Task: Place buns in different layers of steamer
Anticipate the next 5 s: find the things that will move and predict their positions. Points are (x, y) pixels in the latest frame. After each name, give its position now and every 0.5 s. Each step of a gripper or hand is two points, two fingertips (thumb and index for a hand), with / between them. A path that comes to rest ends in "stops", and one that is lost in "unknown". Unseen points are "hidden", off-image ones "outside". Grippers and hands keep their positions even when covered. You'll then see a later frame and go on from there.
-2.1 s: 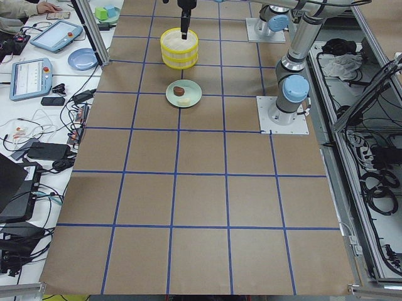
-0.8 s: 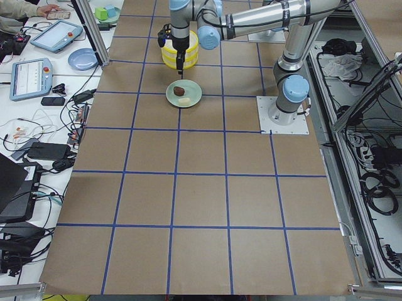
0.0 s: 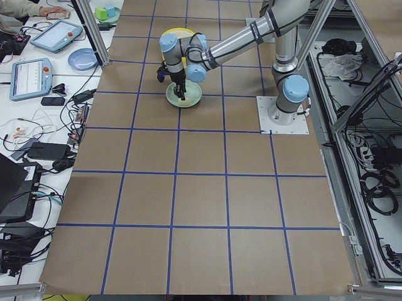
white bun: (183, 101) (183, 101) (183, 101) (182, 96) (179, 85) (175, 74) (177, 64) (179, 56) stops
robot's left gripper: (184, 100)/(185, 93) (185, 103)/(186, 96) (186, 105)/(187, 97) (186, 103)/(186, 101) (181, 96)/(181, 96) (178, 75)/(178, 74) (181, 59)/(181, 58) stops
robot's right gripper: outside outside outside outside outside outside outside outside outside outside (179, 18)/(181, 10)

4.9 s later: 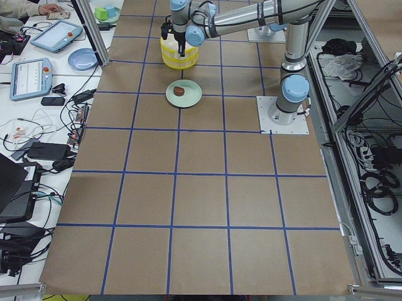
white bun: (180, 56) (180, 56) (180, 56) (180, 56) (178, 53) (173, 43) (168, 38) hidden hidden hidden hidden
yellow steamer layer: (180, 43) (180, 43) (182, 33) (184, 22) (188, 11) (198, 1) stops
robot's left gripper: (183, 57)/(183, 56) (183, 57)/(183, 56) (184, 57)/(184, 57) (183, 58)/(184, 57) (184, 57)/(184, 56) (176, 43)/(176, 42) (170, 37)/(169, 36) (171, 41)/(169, 37) (174, 45)/(168, 32) (171, 46)/(168, 31) (173, 63)/(173, 51)
robot's right gripper: (181, 15)/(182, 6) (175, 34)/(177, 27) (177, 33)/(177, 32) (183, 20)/(183, 19) outside outside stops

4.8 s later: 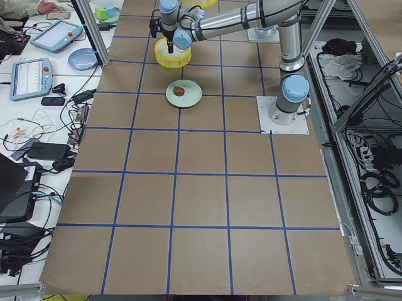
brown bun: (179, 91) (179, 91) (179, 91) (179, 91) (178, 90) (177, 89) (173, 81) (171, 77) (170, 74) stops
yellow steamer layer: (199, 0) (198, 1) (192, 9) (185, 18) (177, 28) (169, 39) (170, 41) (172, 41) stops
person's hand: (55, 6)/(62, 11) (55, 7)/(63, 11) (56, 12)/(66, 11) (57, 16)/(68, 11) (55, 16)/(64, 10) (53, 16)/(61, 8) (48, 18)/(53, 13) (48, 19)/(53, 14) (49, 19)/(55, 15) stops
robot's left gripper: (171, 53)/(169, 39) (175, 78)/(177, 67) (178, 88)/(180, 78) (182, 94)/(184, 84) (182, 94)/(183, 91) (181, 92)/(182, 91) (177, 85)/(178, 84) (174, 76)/(174, 75) stops
robot's right gripper: outside outside outside (188, 8)/(188, 8) (177, 23)/(177, 22) (174, 31)/(174, 30) (175, 33)/(175, 32) (176, 32)/(176, 31) (174, 29)/(174, 28) (177, 30)/(177, 29) (177, 31)/(177, 30)

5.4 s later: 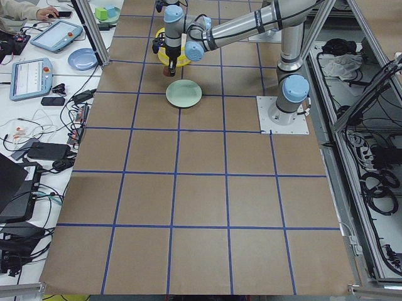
brown bun: (169, 71) (169, 71) (169, 70) (167, 63) (167, 52) (169, 42) (170, 42) stops
robot's left gripper: (173, 76)/(173, 75) (173, 75)/(173, 74) (173, 74)/(173, 73) (172, 70)/(173, 69) (170, 56)/(170, 54) (174, 44)/(173, 42) (178, 42)/(177, 40) (178, 44)/(174, 33) (167, 51)/(165, 38) (169, 57)/(169, 43) (183, 46)/(182, 32)
robot's right gripper: (178, 31)/(178, 30) (178, 31)/(179, 28) (181, 9)/(183, 0) outside outside stops

